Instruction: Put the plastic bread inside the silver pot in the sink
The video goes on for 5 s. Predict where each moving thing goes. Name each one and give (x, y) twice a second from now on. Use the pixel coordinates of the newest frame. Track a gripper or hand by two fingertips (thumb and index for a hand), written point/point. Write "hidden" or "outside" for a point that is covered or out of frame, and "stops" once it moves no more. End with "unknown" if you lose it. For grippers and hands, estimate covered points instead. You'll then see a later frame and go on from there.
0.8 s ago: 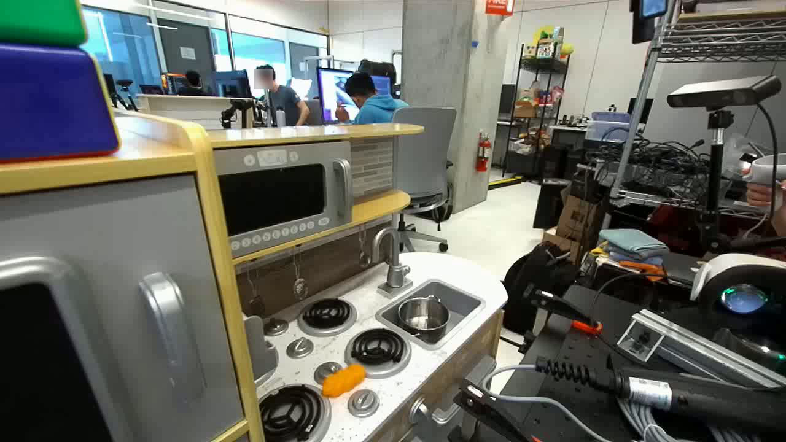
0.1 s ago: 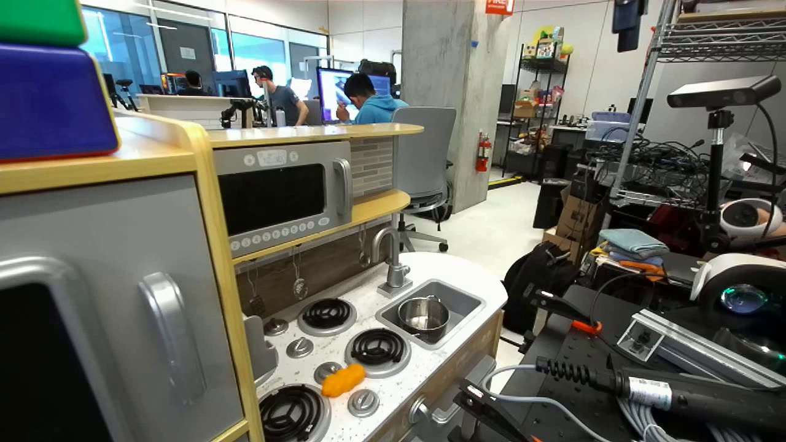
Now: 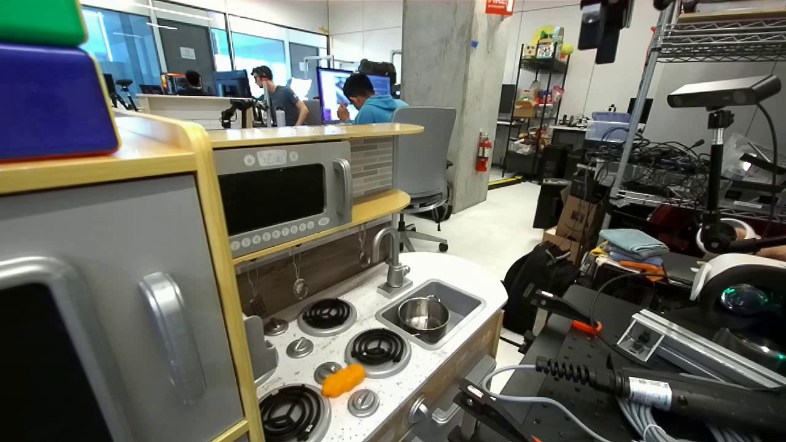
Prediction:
human hand: (736, 226)/(721, 235) (686, 258)/(668, 267) (721, 228)/(703, 238) (669, 202)/(652, 215) (638, 212)/(620, 224) (641, 234)/(621, 244) (643, 255)/(623, 264) (685, 235)/(666, 244) (708, 232)/(691, 242) (689, 271)/(672, 282) (684, 286)/(669, 298)
gripper: (606, 63)/(591, 51) (533, 144)/(488, 147) (519, 208)/(469, 220) (519, 207)/(468, 218) (519, 207)/(468, 218) (517, 227)/(466, 237) (469, 247)/(415, 243) (437, 272)/(387, 261) (444, 275)/(396, 263) (417, 330)/(373, 313) (375, 373)/(335, 346)

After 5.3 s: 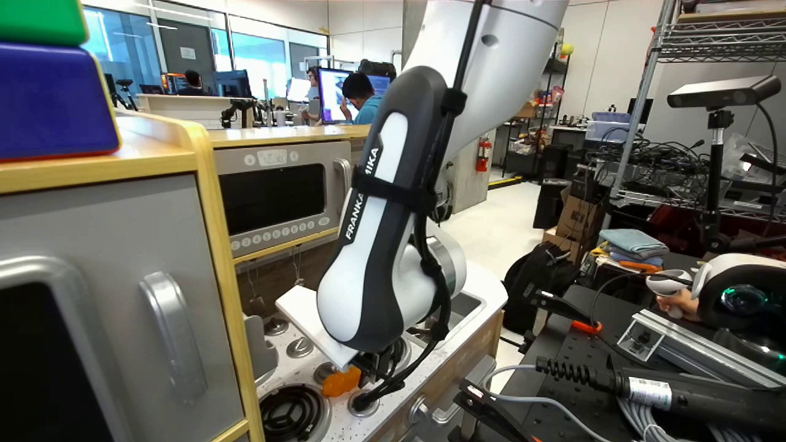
orange plastic bread: (344, 379) (344, 379) (340, 377) (344, 362) (381, 316) (417, 289) (428, 293) (418, 307) (418, 315) (423, 319) (431, 322)
human hand: (672, 289)/(656, 301) (676, 297)/(660, 308) (682, 296)/(667, 307) outside outside outside outside (688, 293)/(674, 304) outside outside outside
gripper: (362, 382)/(328, 351) (354, 384)/(327, 352) (347, 384)/(331, 362) (340, 371)/(334, 361) (384, 330)/(378, 323) (427, 291)/(423, 284) (439, 300)/(435, 294) (421, 315)/(417, 309) (427, 317)/(423, 311) (433, 322)/(425, 310) (439, 324)/(421, 305)

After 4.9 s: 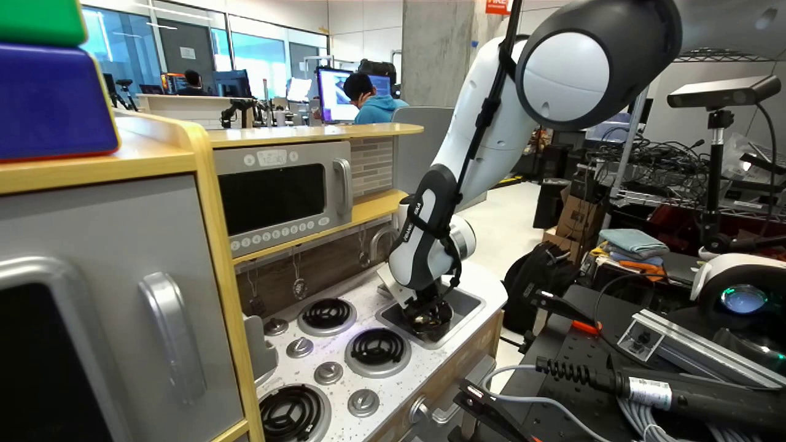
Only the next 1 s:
gripper: (441, 329)/(425, 311) (424, 291)/(411, 277) (427, 264)/(421, 259)

